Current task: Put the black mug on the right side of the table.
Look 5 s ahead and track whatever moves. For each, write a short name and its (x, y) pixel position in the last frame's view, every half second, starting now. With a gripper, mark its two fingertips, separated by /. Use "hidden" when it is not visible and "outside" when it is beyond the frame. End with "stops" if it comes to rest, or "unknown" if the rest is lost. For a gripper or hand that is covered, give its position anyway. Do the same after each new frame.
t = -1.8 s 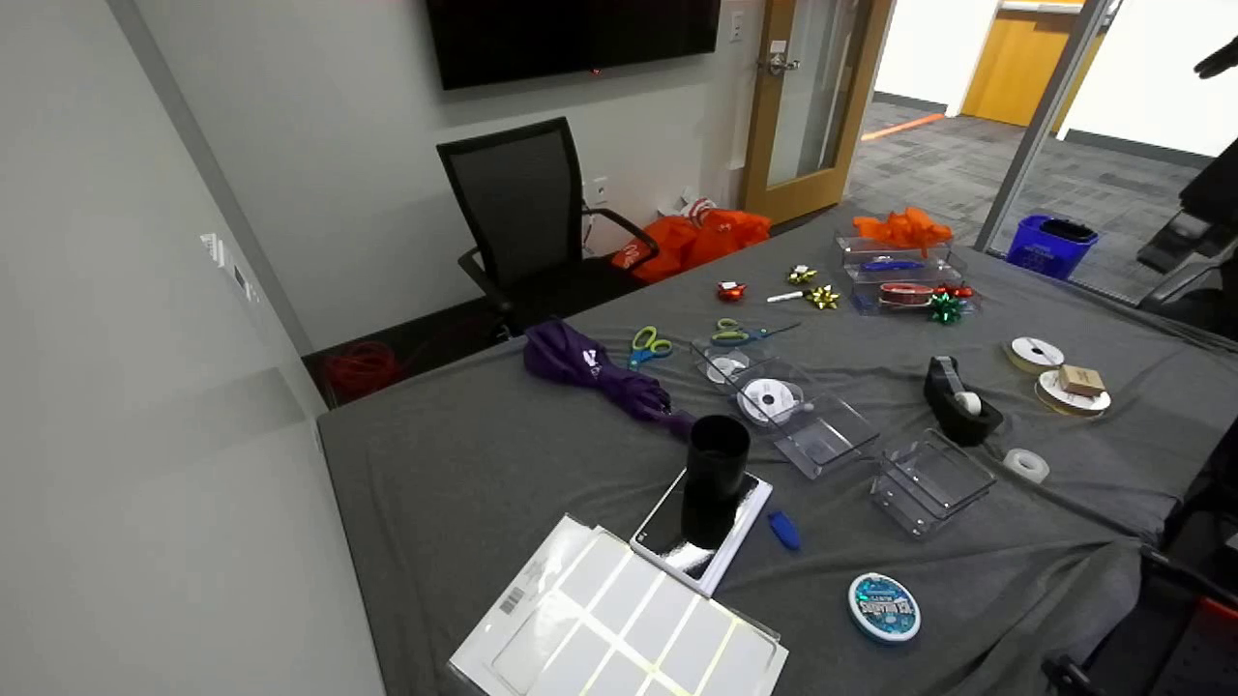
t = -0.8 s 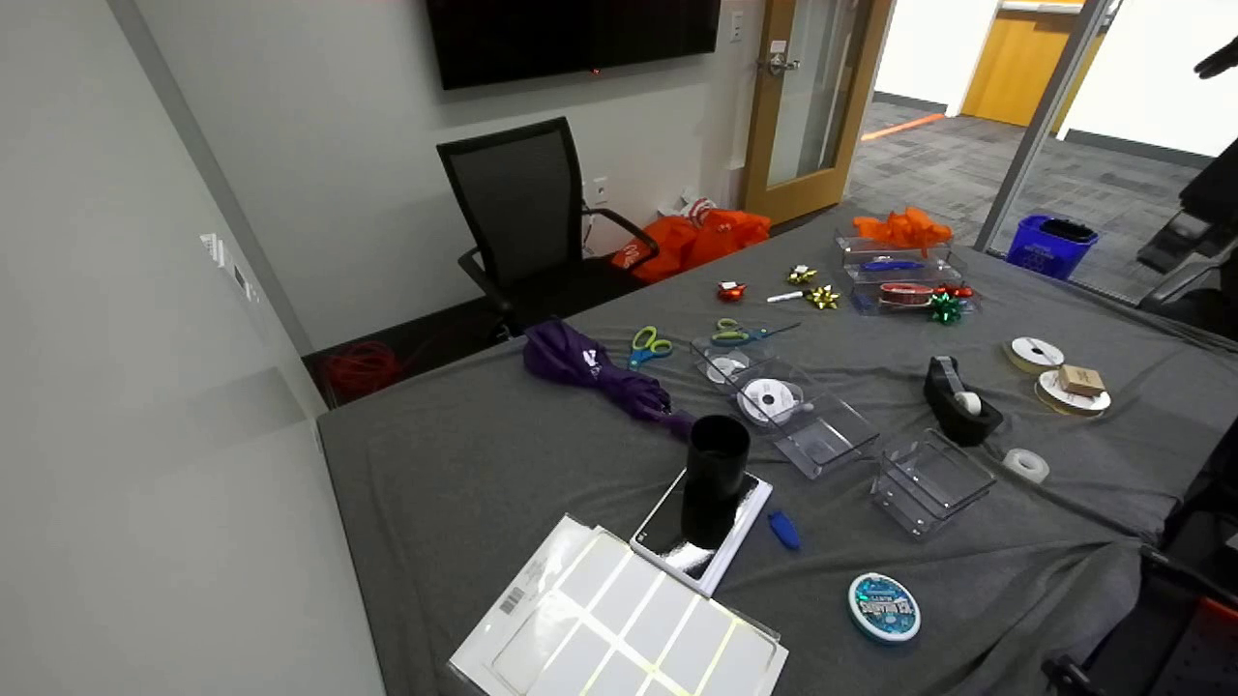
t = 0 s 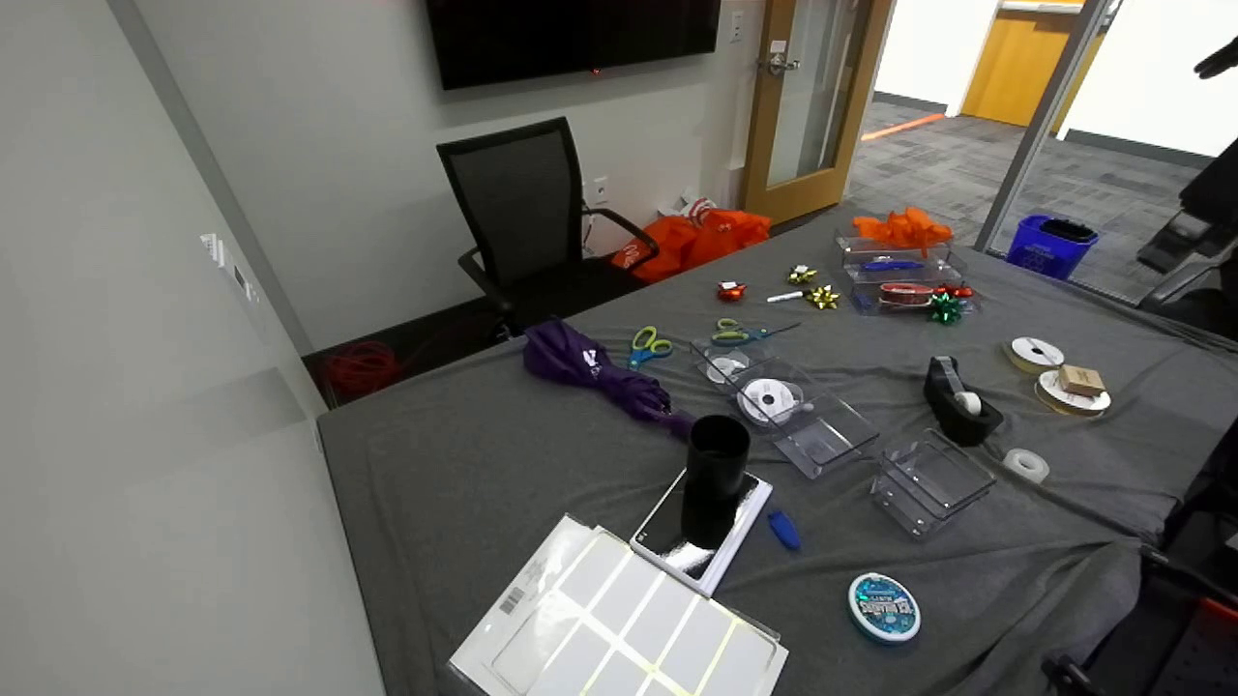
gripper: (1195, 242)/(1154, 257) (1195, 242)/(1154, 257) (1195, 242)/(1154, 257) (1195, 242)/(1154, 257) (1195, 242)/(1154, 257) (1192, 245)/(1145, 251) (1124, 258)/(1033, 234) (1001, 268)/(908, 228) (958, 274)/(871, 231) (934, 286)/(852, 247) (838, 323)/(776, 292)

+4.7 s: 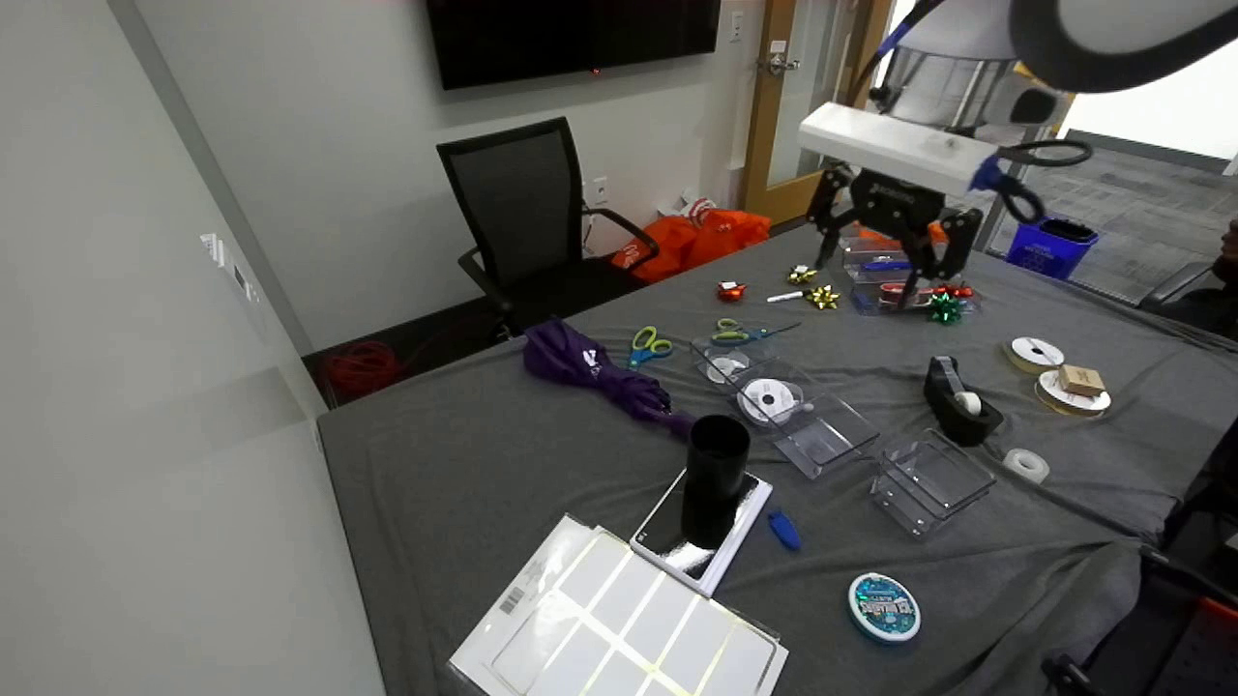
gripper: (904, 297)/(828, 261) (809, 342)/(751, 311) (745, 373)/(695, 341) (743, 377)/(693, 346) (749, 390)/(692, 365) (758, 411)/(699, 391) (766, 438)/(707, 418) (761, 445)/(705, 422) (756, 456)/(711, 438) (737, 451)/(723, 445) (736, 450)/(725, 446)

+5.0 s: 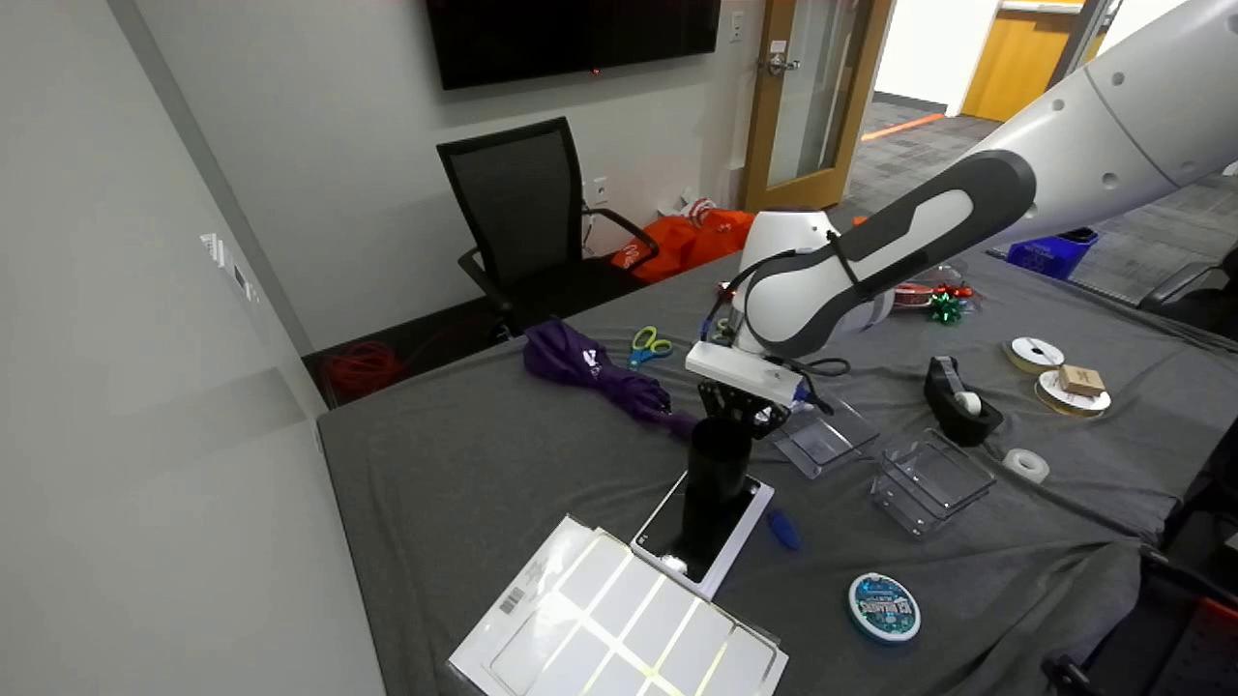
black mug: (718, 464) (716, 449) (736, 415) (776, 361) (803, 328) (820, 318) (840, 311) (852, 313) (854, 326) (855, 336) (857, 349)
gripper: (736, 450)/(725, 446) (732, 447)/(721, 442) (744, 406)/(733, 401) (789, 357)/(778, 352) (816, 320)/(805, 316) (816, 326)/(805, 321) (828, 322)/(818, 318) (884, 303)/(874, 299) (884, 332)/(875, 328) (874, 338)/(865, 334) (875, 347)/(866, 343)

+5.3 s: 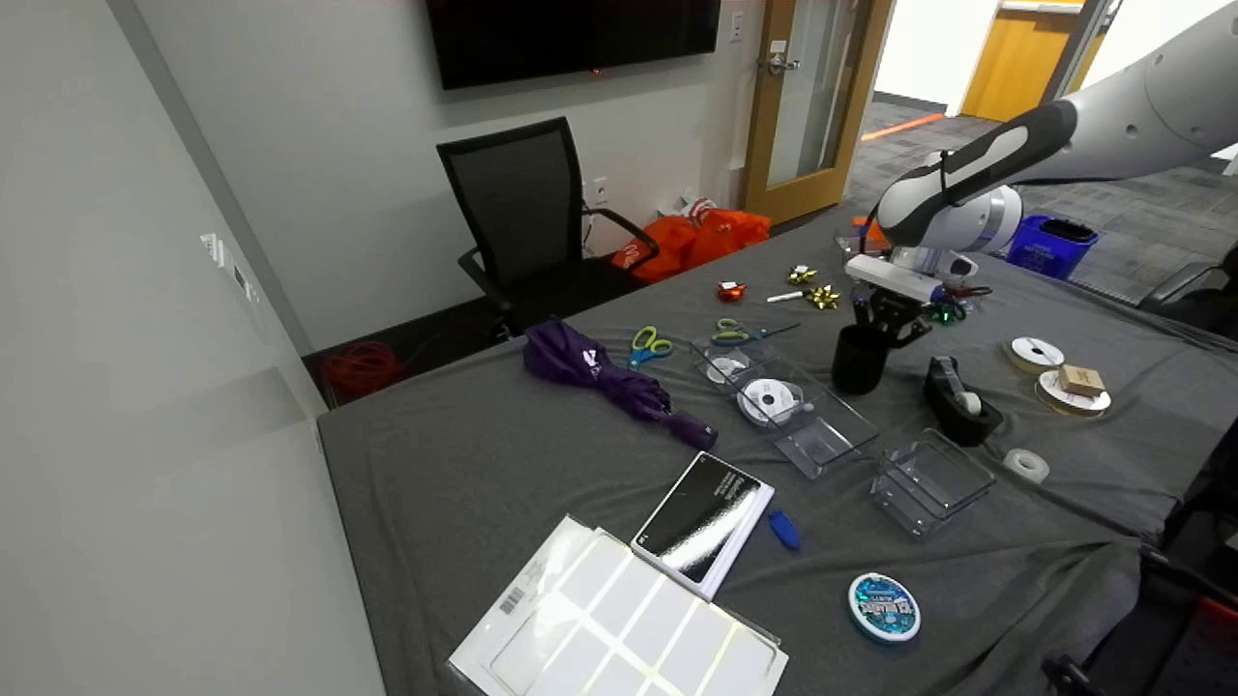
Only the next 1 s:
gripper: (879, 361)/(870, 357) (880, 358)/(865, 349) (894, 353)/(856, 333)

